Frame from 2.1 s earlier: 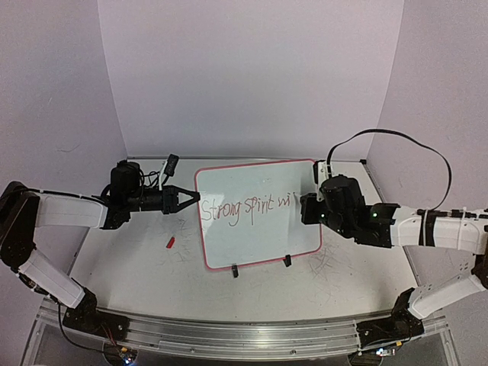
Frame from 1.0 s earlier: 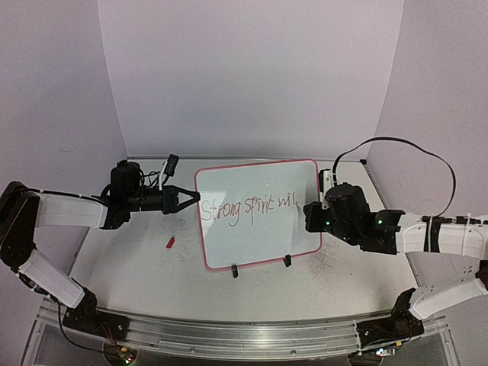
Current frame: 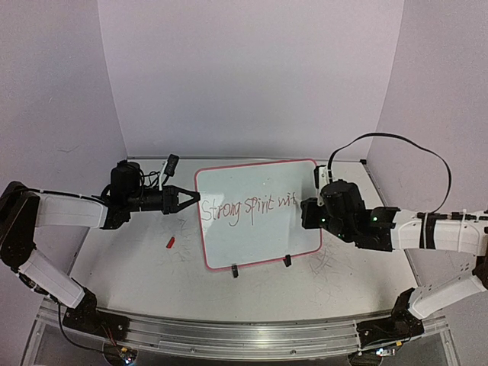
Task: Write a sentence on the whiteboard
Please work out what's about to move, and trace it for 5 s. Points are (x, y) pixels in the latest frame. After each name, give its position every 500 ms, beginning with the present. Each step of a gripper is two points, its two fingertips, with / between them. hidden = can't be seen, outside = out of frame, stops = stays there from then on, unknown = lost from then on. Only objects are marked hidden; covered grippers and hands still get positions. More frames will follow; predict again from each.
white marker pen: (303, 205) (306, 201) (307, 203) (307, 207) (307, 211) (307, 210) (307, 205) (308, 208) (311, 206) (313, 199) (312, 198)
right gripper: (300, 204)/(303, 201) (303, 200)/(305, 197) (303, 202)/(306, 199) (303, 206)/(306, 203) (303, 209)/(306, 206) (303, 208)/(305, 205) (304, 204)/(306, 201) (305, 207)/(307, 204) (308, 205)/(310, 202) (310, 198)/(313, 195) (309, 197)/(312, 194)

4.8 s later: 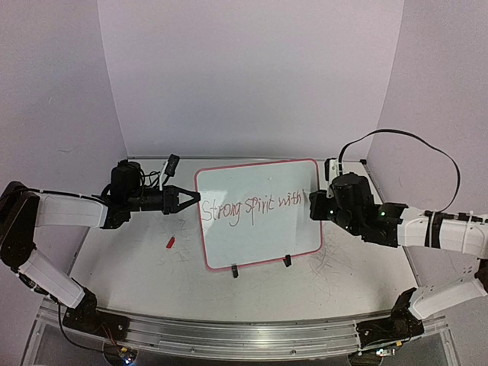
white marker pen: (312, 197) (313, 199) (313, 201) (312, 203) (312, 204) (311, 210) (314, 209) (314, 202) (314, 204) stops
right gripper: (309, 196)/(311, 193) (310, 198)/(312, 195) (310, 200)/(312, 196) (309, 201)/(311, 198) (308, 202)/(310, 199) (308, 209)/(310, 206) (311, 208)/(313, 205) (311, 201)/(313, 198) (311, 203)/(313, 200) stops

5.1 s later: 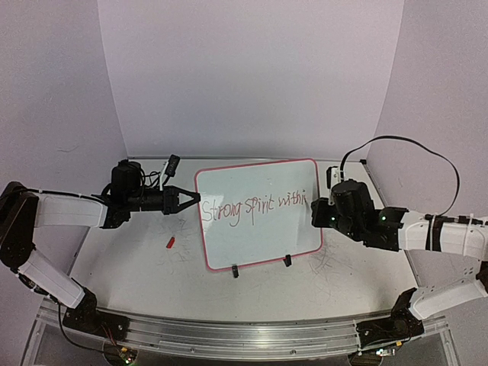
white marker pen: (313, 206) (315, 203) (316, 207) (317, 208) (320, 205) (323, 203) (340, 193) (338, 190) (336, 188) (333, 188) (311, 194)
left gripper: (200, 195)/(200, 198) (200, 195)/(200, 198) (200, 195)/(200, 198) (200, 195)/(200, 198) (200, 195)/(200, 198) (198, 192)/(198, 195) (187, 173)/(187, 177) (166, 197)/(165, 201) (169, 238)/(167, 242) (167, 232)/(165, 237) (166, 207)/(165, 211)
right gripper: (310, 205)/(313, 202) (312, 201)/(314, 198) (313, 206)/(315, 203) (314, 207)/(317, 204) (317, 204)/(319, 201) (320, 203)/(322, 199) (336, 193)/(339, 190) (334, 191)/(336, 187) (331, 188)/(333, 185) (328, 189)/(331, 185) (306, 195)/(308, 191)

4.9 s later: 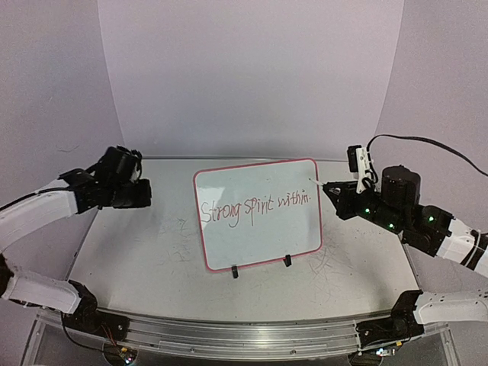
white marker pen: (328, 187) (266, 212) (255, 219) (253, 226) (249, 231) (245, 242) (231, 245) (307, 201) (332, 219) (339, 235) (332, 239)
red marker cap: hidden (215, 223) (222, 234) (223, 236) (223, 241) (223, 252) (210, 253) (289, 197) (319, 213) (332, 225) (329, 226)
left gripper: (149, 199)/(149, 204) (213, 227)/(211, 231) (219, 236)/(218, 240) (220, 238)/(219, 242) (220, 241)/(218, 246) (220, 250)/(219, 255) (207, 252)/(206, 256) (214, 211)/(211, 215) (200, 187)/(196, 189) (188, 159)/(184, 160) (169, 112)/(167, 114)
right gripper: (323, 188)/(325, 184) (262, 214)/(262, 210) (251, 222)/(251, 216) (250, 229)/(250, 224) (244, 234)/(244, 229) (238, 247)/(238, 242) (224, 249)/(224, 244) (303, 202)/(303, 197) (324, 218)/(326, 214) (338, 223)/(341, 219) (391, 157)/(394, 154)

